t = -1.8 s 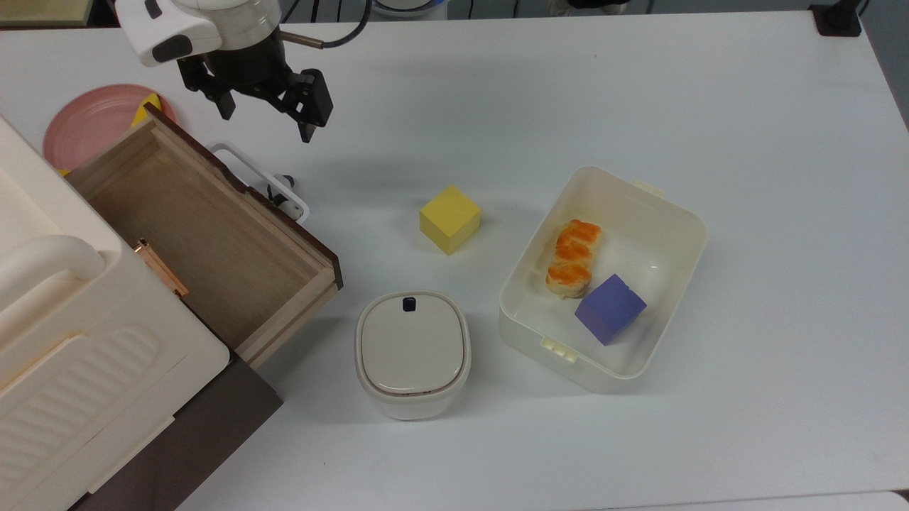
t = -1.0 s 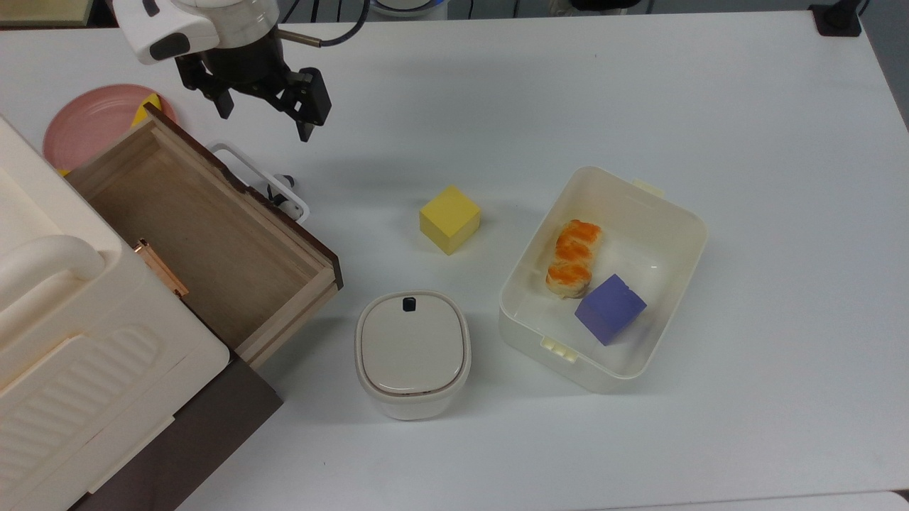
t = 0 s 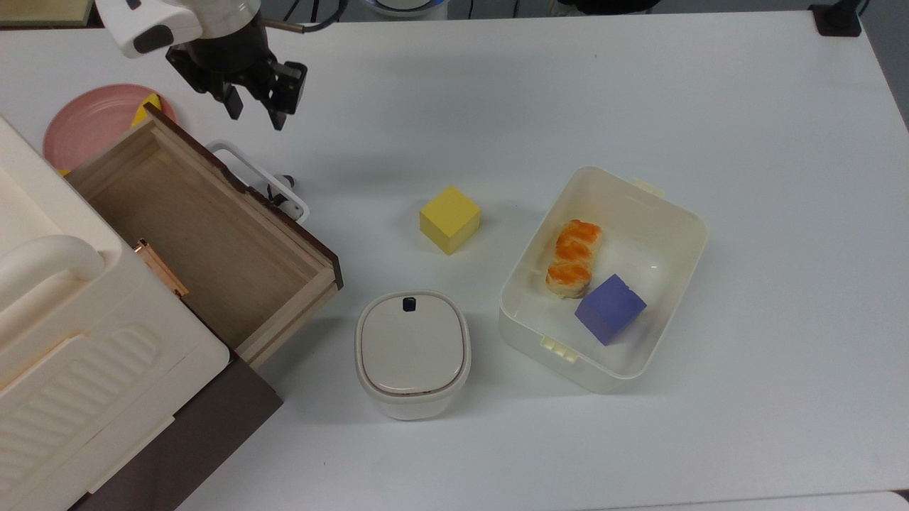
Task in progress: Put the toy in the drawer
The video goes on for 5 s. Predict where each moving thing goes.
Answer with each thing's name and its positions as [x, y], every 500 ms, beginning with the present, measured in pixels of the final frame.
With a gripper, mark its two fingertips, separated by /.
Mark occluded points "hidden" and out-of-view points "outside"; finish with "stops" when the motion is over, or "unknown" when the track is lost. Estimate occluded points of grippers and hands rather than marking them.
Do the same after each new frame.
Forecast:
gripper: [238, 114]/[278, 123] [227, 109]/[267, 101] [231, 130]/[269, 120] [253, 159]/[288, 149] [257, 166]/[292, 159] [261, 170]/[296, 163] [255, 159]/[290, 151] [277, 150]/[310, 141] [271, 146]/[306, 138] [262, 141]/[297, 133] [257, 122]/[305, 114]

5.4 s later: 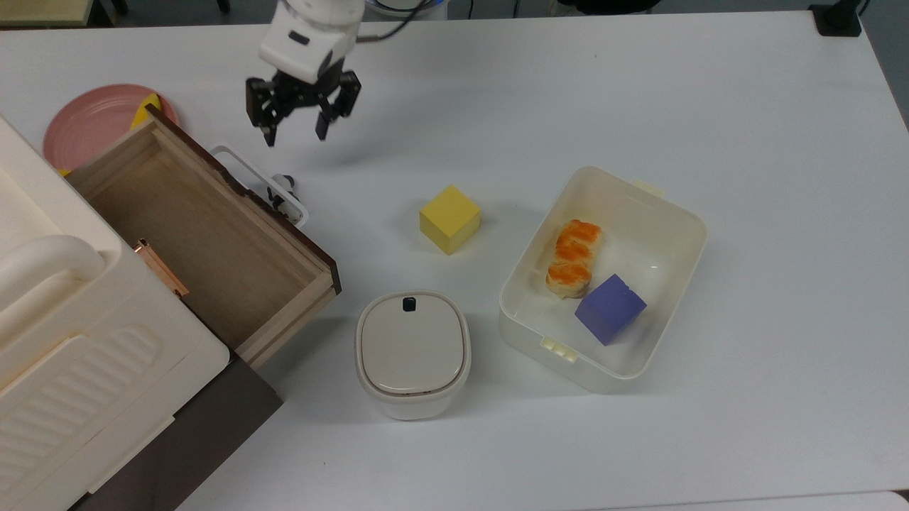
gripper: [270, 142]/[318, 136] [280, 188]/[324, 184] [262, 198]/[306, 196] [263, 198]/[309, 196] [259, 171]/[306, 171] [261, 164]/[309, 174] [277, 173]/[336, 192] [247, 178]/[310, 193] [237, 188]/[298, 201] [250, 208]/[292, 215] [263, 217]/[274, 219]

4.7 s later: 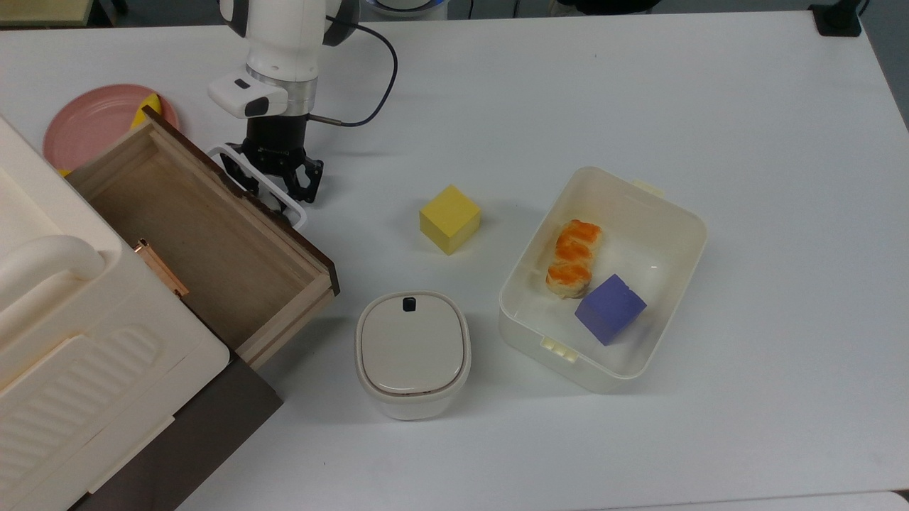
black and white panda toy: [266, 203] [299, 194] [328, 179] [280, 159] [188, 178] [161, 225] [158, 250] stops
gripper: [255, 213]/[281, 218] [278, 218]/[281, 218] [340, 216]/[340, 216] [282, 205]/[282, 205] [169, 215]/[169, 215] [147, 236]/[171, 248] [139, 218]/[201, 247] [194, 207]/[259, 237] [229, 205]/[295, 235] [259, 191]/[323, 223] [303, 158]/[361, 194]

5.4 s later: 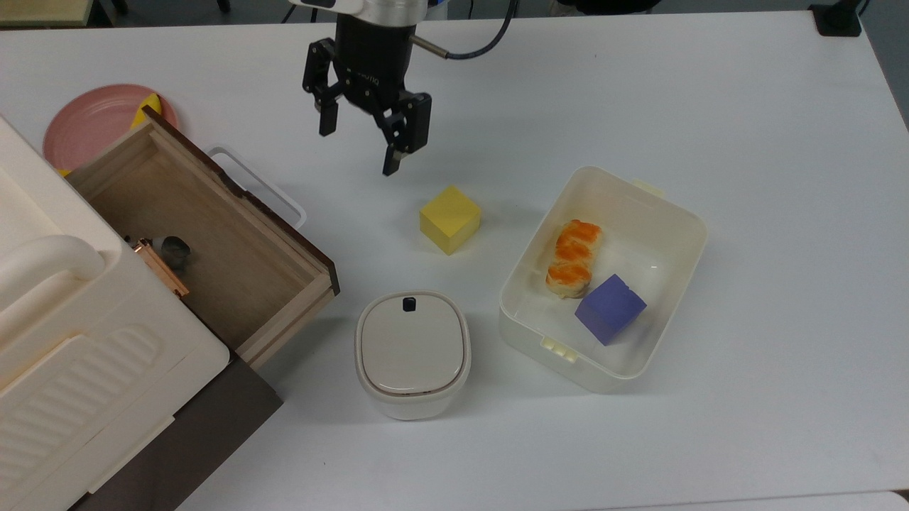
gripper: [328, 135]/[386, 172] [320, 95]/[393, 114] [274, 68]/[351, 75] [267, 58]/[343, 69] [270, 58]/[346, 71] [271, 58]/[346, 71] [269, 56]/[345, 70] [269, 49]/[345, 63] [270, 50]/[345, 65] [272, 58]/[347, 73] [271, 58]/[345, 73]

